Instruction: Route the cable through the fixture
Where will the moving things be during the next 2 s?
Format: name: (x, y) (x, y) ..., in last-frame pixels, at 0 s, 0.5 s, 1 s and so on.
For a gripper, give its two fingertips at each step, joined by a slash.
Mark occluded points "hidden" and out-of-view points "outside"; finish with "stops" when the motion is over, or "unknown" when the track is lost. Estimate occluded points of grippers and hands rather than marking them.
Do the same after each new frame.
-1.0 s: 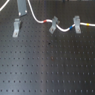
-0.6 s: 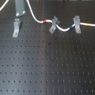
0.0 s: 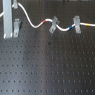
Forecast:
white cable with colored bands: (42, 23) (43, 23) (44, 22) (46, 22) (46, 23)
robot gripper: (16, 8)/(17, 5) (15, 12)/(16, 9) (13, 18)/(14, 14) (11, 21)/(12, 17) (10, 28)/(11, 25)

